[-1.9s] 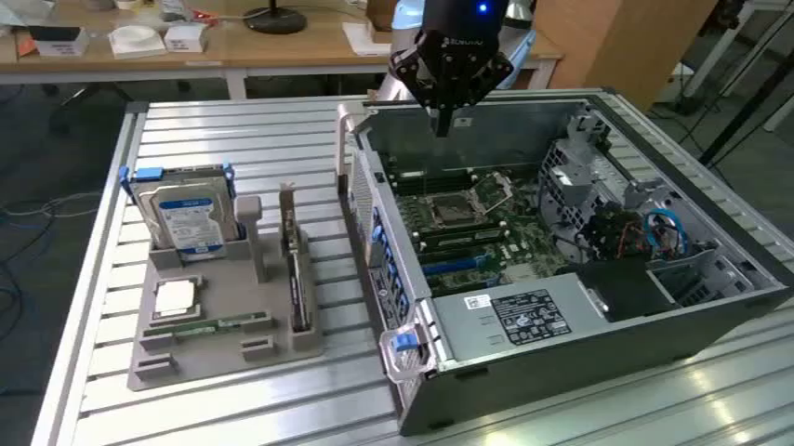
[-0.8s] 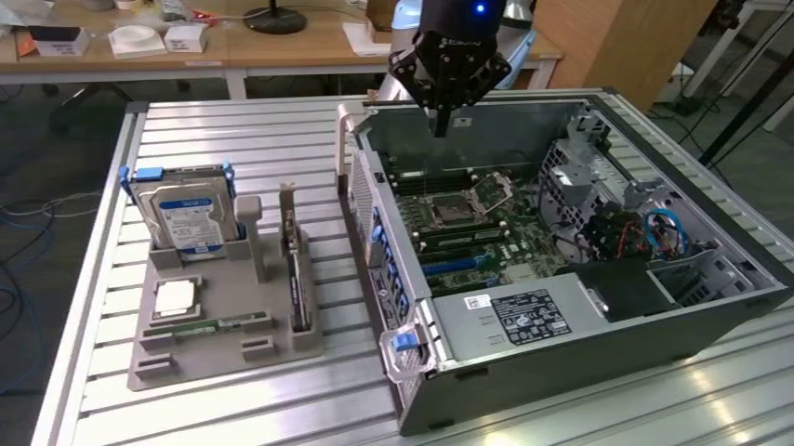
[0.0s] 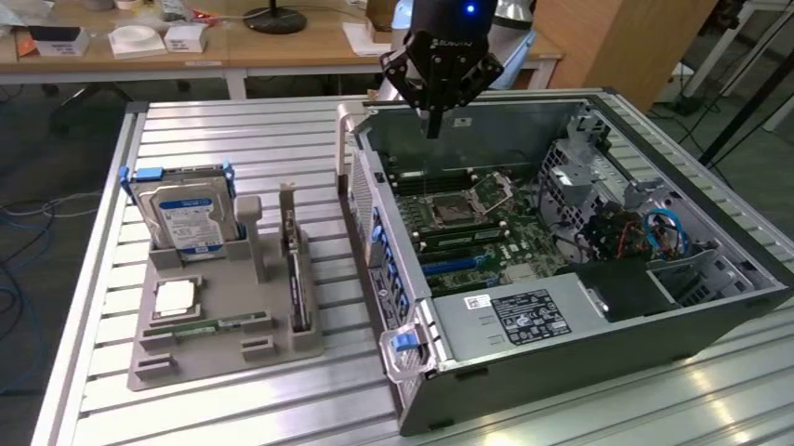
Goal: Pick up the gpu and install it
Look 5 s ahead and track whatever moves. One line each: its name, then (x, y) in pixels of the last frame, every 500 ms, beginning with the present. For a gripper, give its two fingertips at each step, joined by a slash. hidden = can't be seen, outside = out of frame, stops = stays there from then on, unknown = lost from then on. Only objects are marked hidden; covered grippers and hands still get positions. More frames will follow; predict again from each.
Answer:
gripper: (429, 134)/(429, 134) (424, 135)/(424, 135) (420, 136)/(419, 136) (416, 137)/(415, 137) (411, 137)/(410, 137) (406, 138)/(405, 138) (401, 139)/(400, 139) (395, 140)/(394, 140) (388, 141)/(387, 141) (381, 142)/(381, 142) (375, 143)/(374, 143)

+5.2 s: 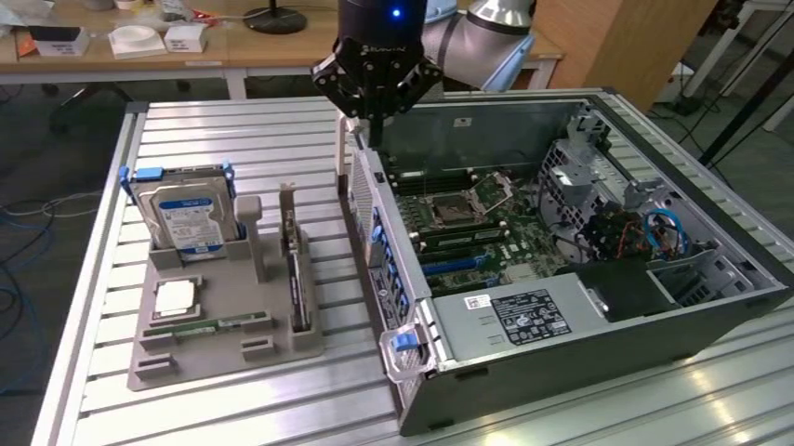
gripper: (372, 143)/(372, 143) (367, 144)/(366, 144) (360, 145)/(360, 145) (353, 146)/(353, 146) (347, 147)/(346, 147) (341, 148)/(341, 148) (335, 149)/(335, 149) (329, 150)/(328, 150) (323, 151)/(322, 152) (317, 154)/(317, 154) (312, 156)/(312, 156)

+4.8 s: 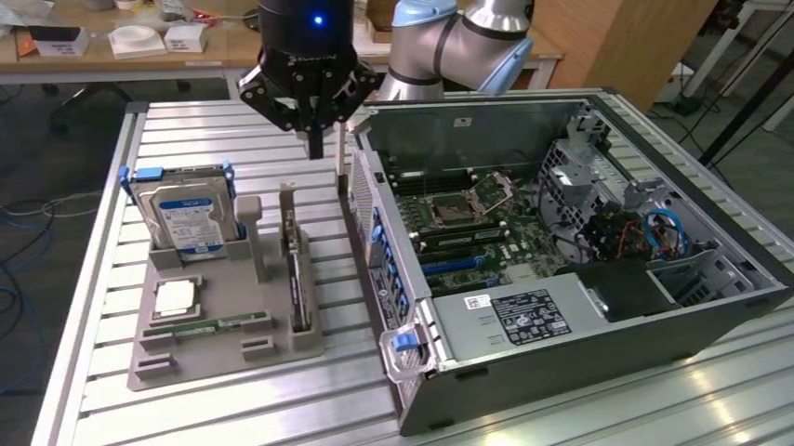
gripper: (314, 155)/(314, 155) (309, 158)/(308, 158) (301, 162)/(300, 162) (288, 164)/(288, 164) (279, 166)/(279, 166) (273, 167)/(272, 167) (269, 168)/(268, 168) (269, 168)/(268, 168) stops

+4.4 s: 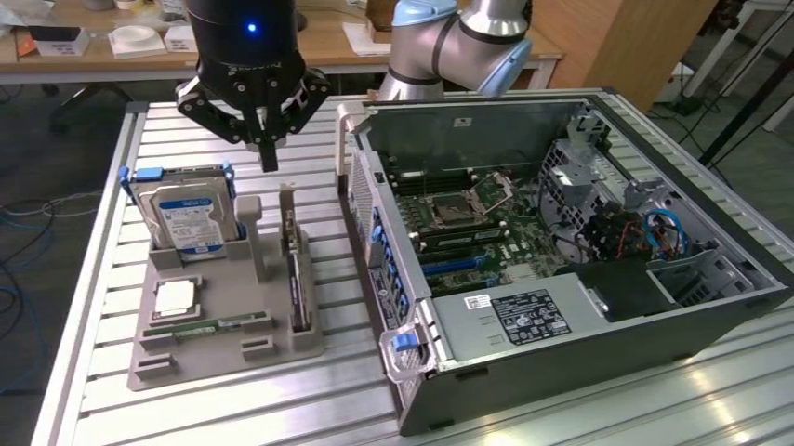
gripper: (269, 168)/(268, 168) (272, 168)/(265, 169) (281, 166)/(256, 170) (287, 164)/(249, 170) (287, 164)/(249, 170) (287, 164)/(249, 170) (288, 165)/(250, 171) (288, 167)/(250, 173) (289, 171)/(251, 176) (290, 175)/(252, 180) (292, 179)/(254, 184)

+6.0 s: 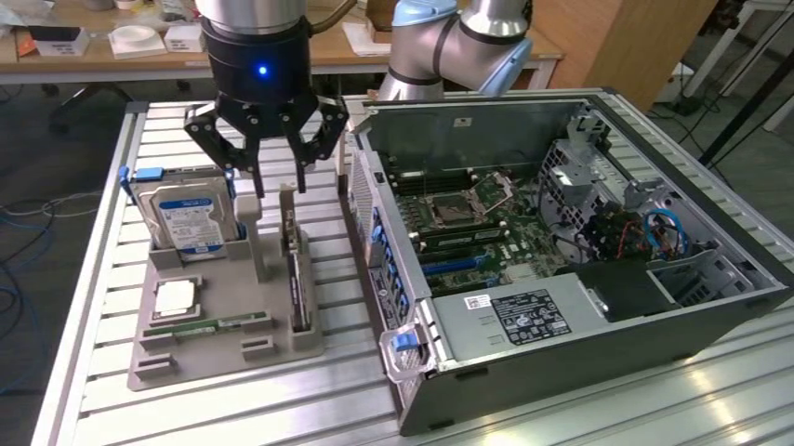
gripper: (298, 188)/(261, 193) (300, 190)/(263, 194) (300, 190)/(263, 194) (300, 191)/(263, 195) (300, 195)/(264, 199) (301, 199)/(265, 203) (302, 204)/(266, 208) (302, 209)/(267, 214) (304, 216)/(269, 220) (310, 220)/(275, 225) (315, 225)/(281, 229)

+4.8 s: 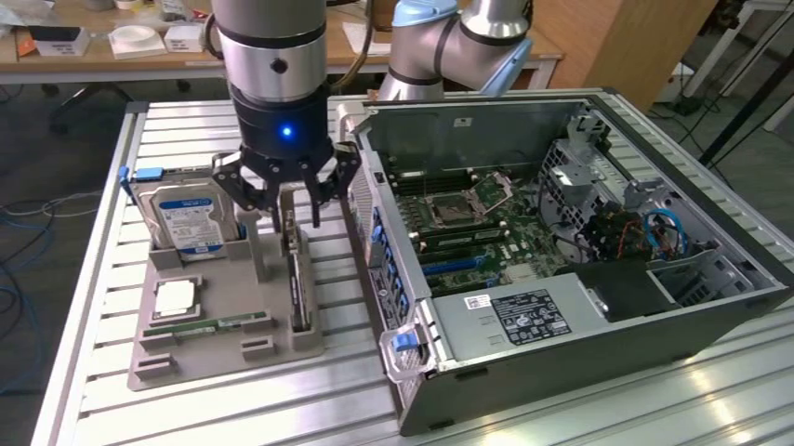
gripper: (313, 223)/(279, 227) (315, 227)/(281, 232) (315, 232)/(282, 237) (316, 238)/(282, 242) (316, 243)/(283, 248) (316, 248)/(284, 253) (314, 252)/(282, 257) (313, 257)/(281, 262) (313, 263)/(281, 267) (312, 268)/(281, 272) (311, 272)/(279, 275)

